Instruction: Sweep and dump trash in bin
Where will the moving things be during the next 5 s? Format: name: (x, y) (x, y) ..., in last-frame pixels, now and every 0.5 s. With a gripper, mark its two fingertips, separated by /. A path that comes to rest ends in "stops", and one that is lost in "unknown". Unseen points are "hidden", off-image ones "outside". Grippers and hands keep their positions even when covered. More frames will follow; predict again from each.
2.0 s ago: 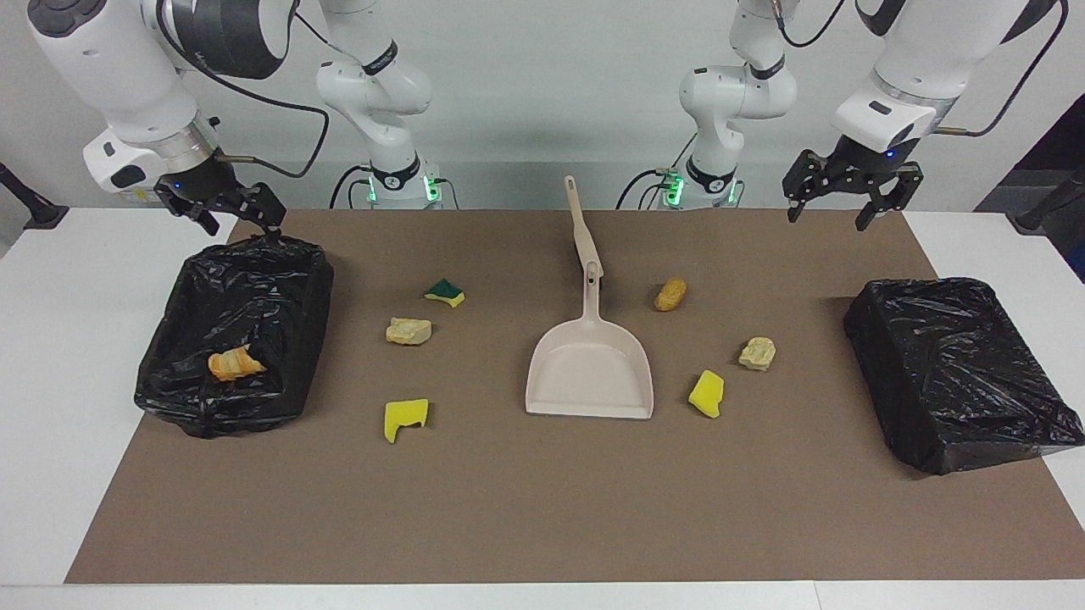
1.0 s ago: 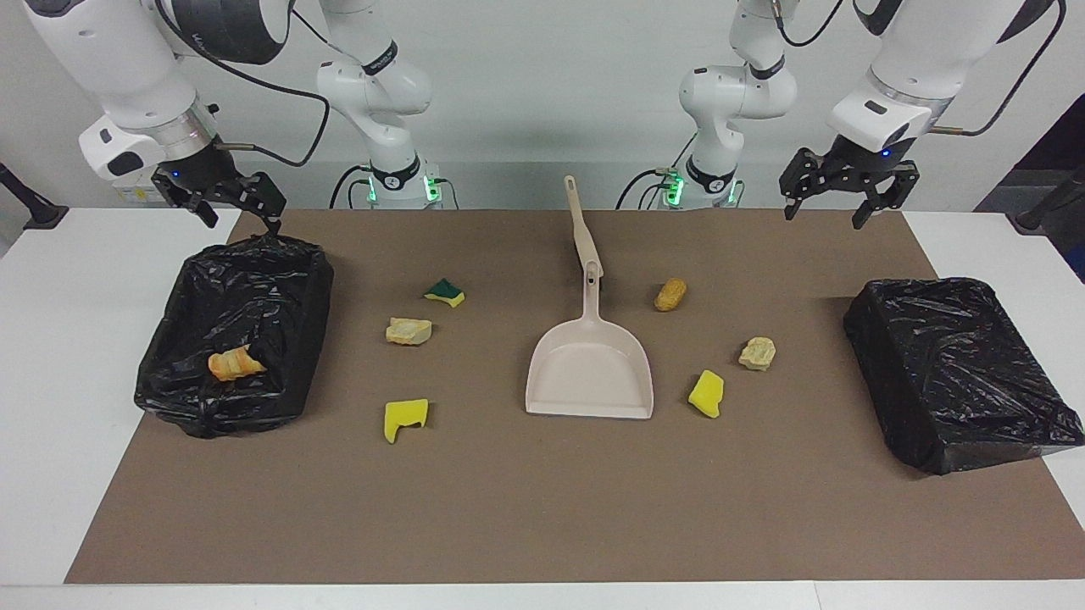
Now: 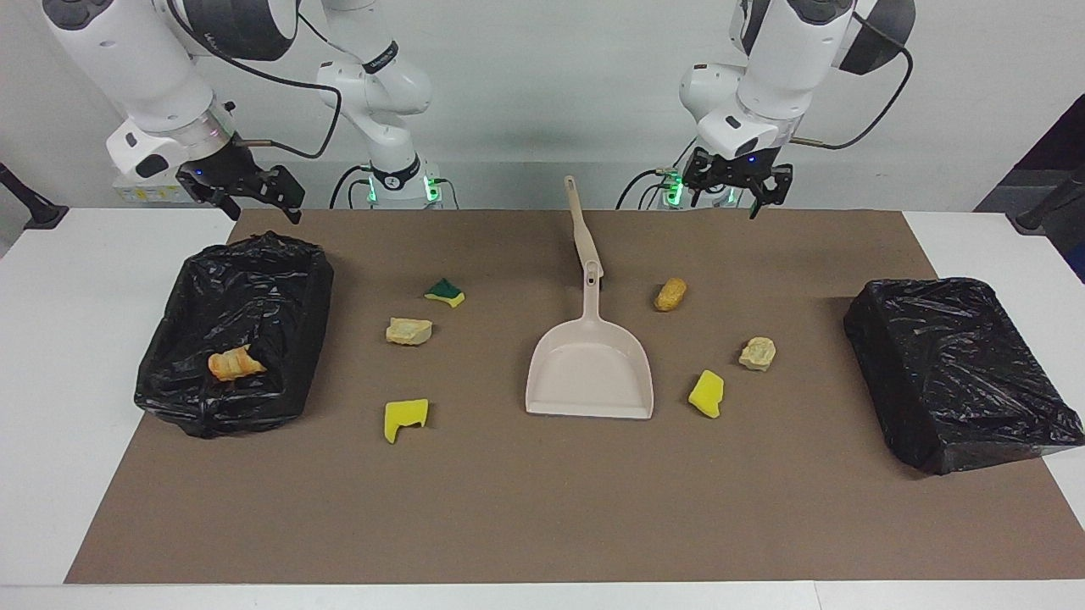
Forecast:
beige hand brush with black bristles: (583, 230) (583, 230) (583, 230) (583, 230) (583, 230) (583, 230) (583, 230) (583, 230) (594, 237) (623, 252) (700, 282)
robot's left gripper: (697, 204)/(751, 214) (695, 204)/(748, 214) (694, 204)/(747, 214) (673, 203)/(724, 215) (675, 203)/(726, 214) (650, 193)/(698, 204) (581, 192)/(622, 198) (549, 203)/(587, 203) (567, 209)/(580, 208) (610, 212)/(621, 211) (688, 236)/(700, 237)
robot's right gripper: (240, 215)/(295, 218) (251, 200)/(306, 200) (288, 246)/(345, 234) (388, 327)/(440, 305) (467, 348)/(518, 337) (531, 347)/(579, 346) (543, 325)/(590, 329) (543, 319)/(590, 322) (543, 319)/(589, 322) (542, 319)/(589, 322) (556, 305)/(601, 309)

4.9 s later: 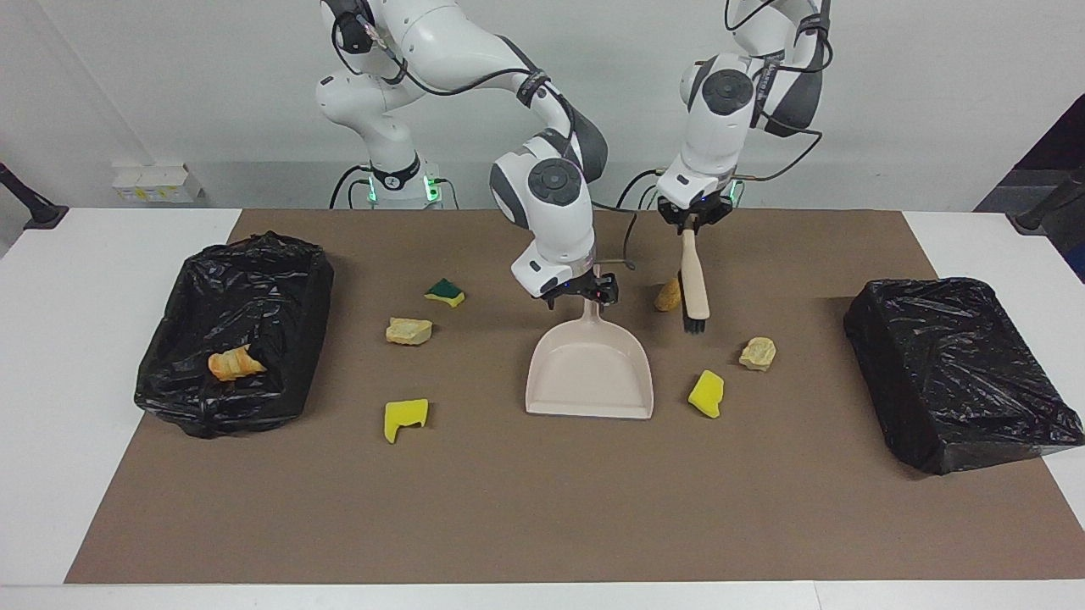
beige dustpan: (590, 356) (590, 356) (584, 361) (577, 366) (566, 361) (563, 348) (558, 323) (569, 316) stops
beige hand brush with black bristles: (692, 276) (766, 327) (760, 364) (752, 400) (730, 370) (704, 321) (729, 311) (807, 348) (793, 352) (741, 326) (697, 304)
yellow sponge piece: (707, 393) (707, 393) (707, 393) (707, 393) (694, 364) (672, 321) (670, 319) (670, 319) (670, 319) (670, 319) (650, 314)
pale round bread lump: (758, 352) (758, 352) (758, 352) (758, 352) (758, 352) (758, 352) (758, 352) (758, 352) (758, 352) (716, 336) (677, 318)
robot's left gripper: (679, 232)/(691, 232) (761, 276)/(774, 278) (800, 336)/(815, 340) (796, 368)/(808, 378) (776, 362)/(784, 372) (741, 296)/(748, 306) (762, 268)/(773, 276) (825, 304)/(839, 309) (802, 311)/(815, 315) (740, 280)/(753, 282) (682, 255)/(694, 254)
robot's right gripper: (553, 308)/(599, 311) (566, 291)/(610, 294) (577, 293)/(594, 294) (552, 295)/(568, 293) (508, 305)/(521, 298) (491, 315)/(499, 302) (489, 315)/(491, 301) (502, 317)/(502, 304) stops

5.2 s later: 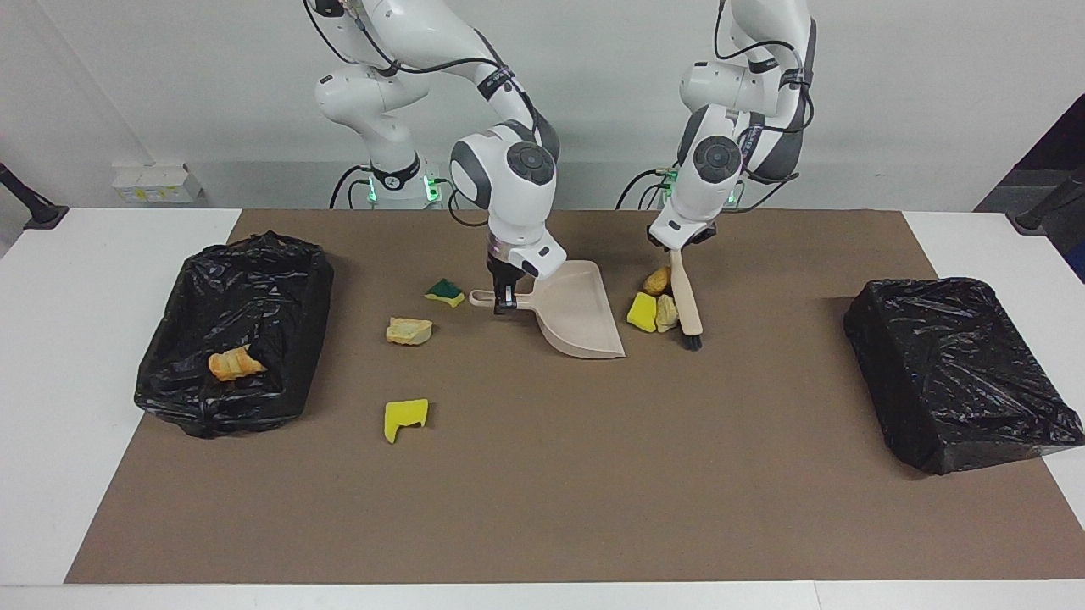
beige hand brush with black bristles: (683, 297) (626, 282) (610, 262) (659, 240) (658, 255) (635, 277) (625, 269) (622, 260) (634, 253) (599, 272) (585, 267)
yellow sponge piece: (643, 312) (588, 307) (564, 310) (563, 310) (563, 310) (561, 311) (555, 314) (551, 316) (552, 314) (554, 311) (550, 319)
golden-brown oval nugget: (658, 281) (638, 268) (634, 268) (634, 268) (624, 273) (610, 279) (603, 279) (597, 278) (596, 278) (583, 286) (563, 285)
pale round bread lump: (665, 312) (609, 305) (583, 308) (581, 308) (581, 308) (580, 309) (575, 309) (571, 310) (570, 308) (571, 304) (562, 307)
robot's left gripper: (665, 250)/(677, 249) (612, 239)/(623, 239) (585, 217)/(597, 216) (628, 196)/(639, 190) (628, 220)/(637, 214) (589, 257)/(598, 252) (565, 250)/(575, 247) (596, 213)/(607, 209) (609, 215)/(619, 212) (567, 235)/(578, 233) (560, 224)/(571, 222)

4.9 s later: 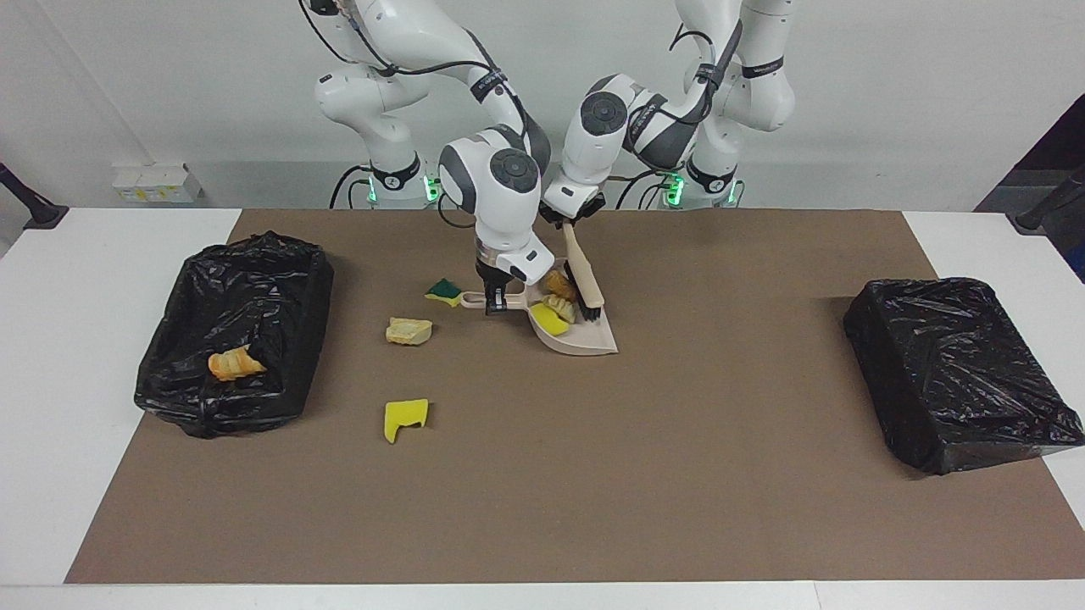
beige dustpan: (558, 307) (561, 313) (539, 315) (472, 312) (361, 312) (254, 303) (202, 282) (184, 271) (211, 271) (295, 317) (395, 351)
beige hand brush with black bristles: (581, 269) (616, 248) (614, 228) (598, 221) (588, 227) stops
yellow sponge piece: (549, 319) (554, 327) (531, 330) (462, 327) (344, 323) (234, 312) (217, 308) (248, 326) (256, 334) hidden (256, 334)
golden-brown oval nugget: (561, 285) (576, 285) (559, 285) (497, 276) (395, 278) (298, 275) (288, 286) (290, 288) (292, 288) hidden (292, 288)
pale round bread lump: (561, 307) (571, 307) (551, 310) (488, 305) (378, 305) (276, 298) (260, 298) (281, 315) (288, 320) hidden (288, 320)
robot's left gripper: (557, 227)/(568, 225) (589, 205)/(601, 202) (594, 185)/(605, 184) (579, 184)/(589, 183) (571, 192)/(582, 191) (571, 196)/(582, 195) (572, 198)/(584, 197) (569, 209)/(607, 206) (611, 215)/(656, 216) (697, 213)/(750, 219) (770, 205)/(830, 213)
robot's right gripper: (491, 315)/(490, 302) (492, 322)/(492, 309) (465, 322)/(466, 308) (389, 313)/(392, 298) (262, 299)/(271, 283) (149, 276)/(160, 261) (83, 248)/(93, 232) (88, 246)/(96, 229) (100, 227)/(112, 212) (203, 254)/(220, 243) (335, 274)/(353, 267)

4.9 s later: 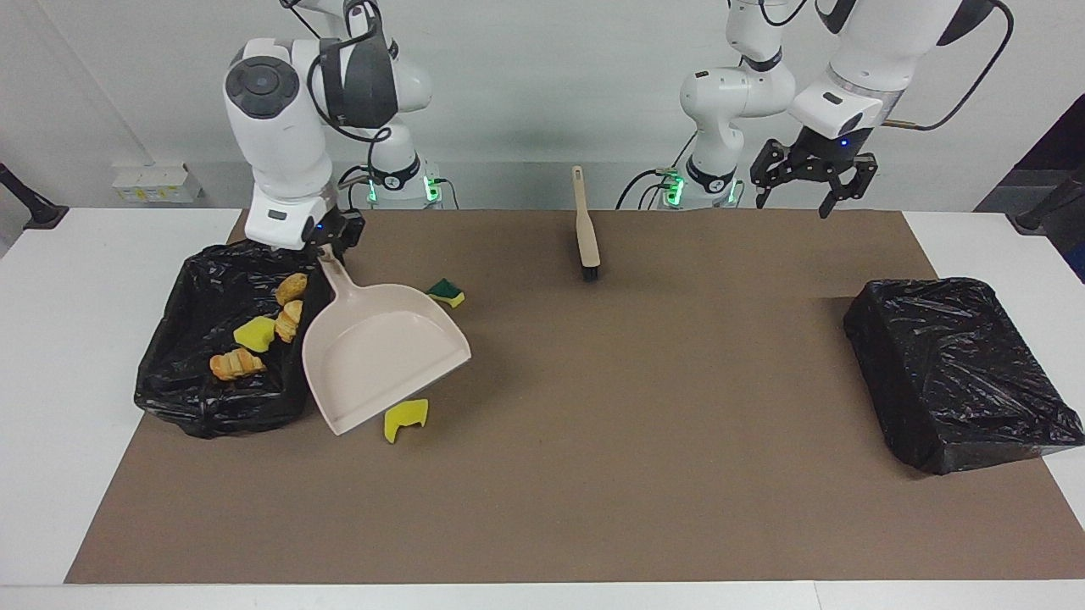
beige dustpan: (383, 347) (476, 367) (561, 375) (593, 379) (597, 380) stops
beige hand brush with black bristles: (585, 227) (585, 227) hidden hidden hidden (585, 227) (585, 227) (585, 227) (579, 231) (542, 241) (485, 259)
robot's left gripper: (764, 205)/(823, 213) (797, 219)/(860, 226) (806, 224)/(869, 232) (806, 222)/(869, 230) (806, 222)/(869, 230) (767, 237)/(830, 248) (631, 289)/(686, 299) (573, 307)/(620, 312) (575, 318)/(618, 322) (584, 327)/(608, 329) (609, 332)/(624, 334)
robot's right gripper: (319, 272)/(337, 264) (441, 296)/(459, 291) (545, 302)/(561, 300) (580, 314)/(596, 313) (572, 299)/(618, 295) (581, 245)/(625, 242) (566, 202)/(606, 204) (567, 198)/(600, 200) (577, 202)/(588, 203) (542, 209)/(553, 210) (482, 218)/(494, 218)

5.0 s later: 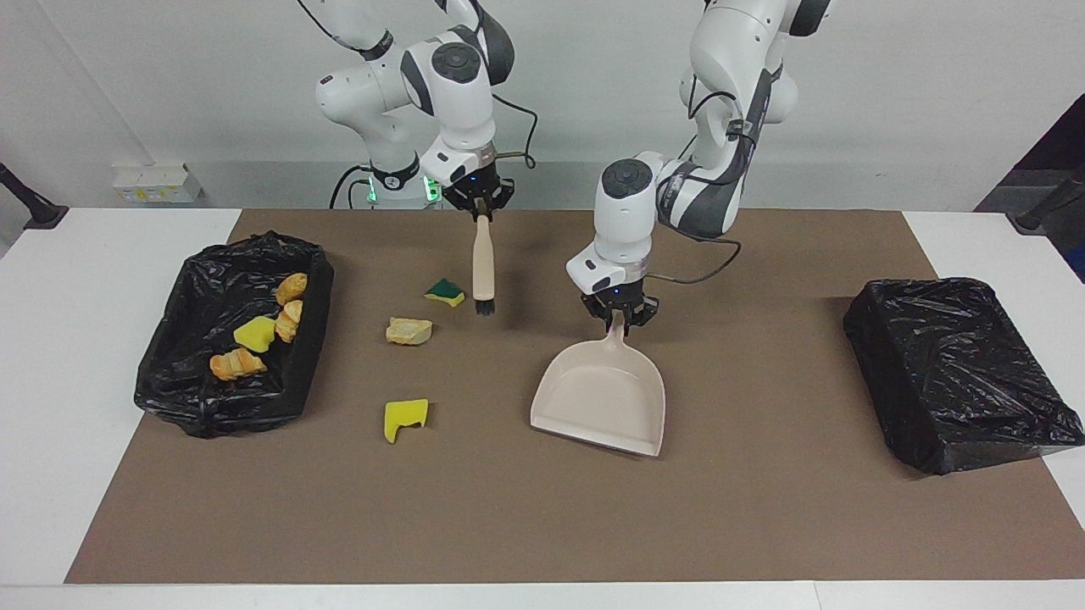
beige dustpan: (600, 385) (618, 358) (616, 332) (609, 311) (611, 309) (613, 310) (616, 310) (620, 309) (619, 304) stops
beige hand brush with black bristles: (483, 259) (386, 308) (356, 318) (395, 305) (455, 305) (522, 303) (571, 287) (528, 284) (515, 282) (563, 273) (559, 273)
pale oblong bread piece: (409, 330) (409, 330) (409, 330) (426, 328) (481, 324) (547, 327) (602, 326) (613, 323) (611, 316) stops
green and yellow sponge piece: (444, 293) (444, 293) (444, 293) (449, 292) (477, 288) (523, 288) (542, 300) (544, 303) (544, 303) (621, 299) (631, 290)
robot's left gripper: (610, 331)/(625, 334) (662, 304)/(674, 312) (665, 295)/(672, 307) (657, 280)/(663, 291) (659, 278)/(665, 289) (660, 278)/(667, 289) (664, 279)/(671, 290) (669, 281)/(674, 292) (667, 278)/(672, 289) stops
robot's right gripper: (480, 219)/(492, 219) (380, 261)/(393, 261) (346, 276)/(359, 275) (388, 261)/(400, 261) (453, 268)/(464, 269) (528, 269)/(539, 270) (578, 243)/(590, 242) (517, 243)/(529, 242) (504, 243)/(515, 242) (557, 235)/(567, 232) (541, 236)/(552, 233)

